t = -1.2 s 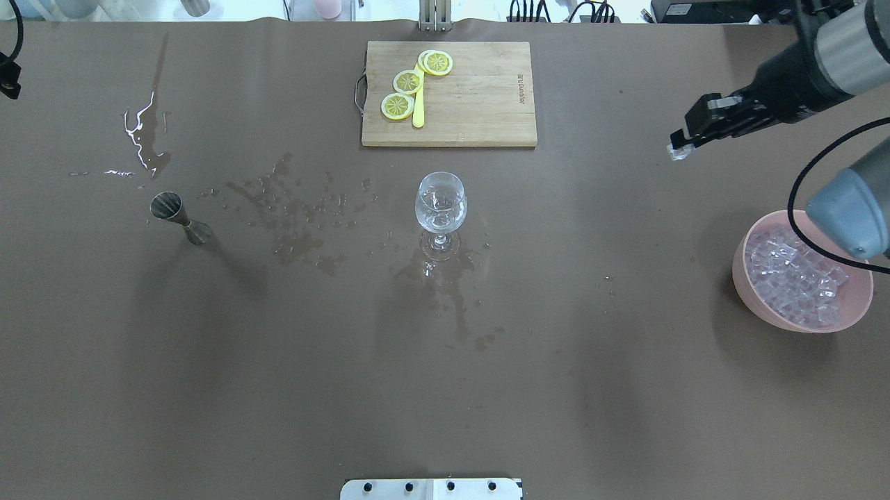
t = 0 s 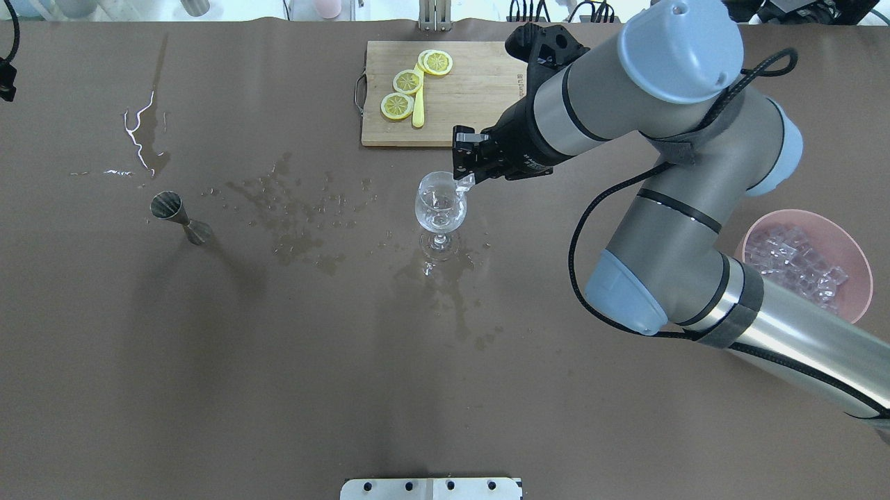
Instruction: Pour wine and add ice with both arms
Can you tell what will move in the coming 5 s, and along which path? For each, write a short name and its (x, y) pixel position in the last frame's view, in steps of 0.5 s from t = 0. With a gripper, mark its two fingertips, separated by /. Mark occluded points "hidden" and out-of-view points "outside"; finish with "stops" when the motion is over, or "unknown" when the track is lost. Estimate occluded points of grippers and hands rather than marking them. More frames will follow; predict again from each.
clear ice cube: (466, 182) (448, 188) (441, 208) stops
robot's left gripper: outside/(10, 95) outside/(10, 97) outside/(10, 97) outside outside outside outside outside outside outside outside
robot's right gripper: (456, 175)/(469, 177) (441, 179)/(455, 182) (433, 175)/(461, 180) (477, 164)/(536, 170) (645, 162)/(703, 149) (807, 169)/(865, 149) (884, 190)/outside outside outside outside outside

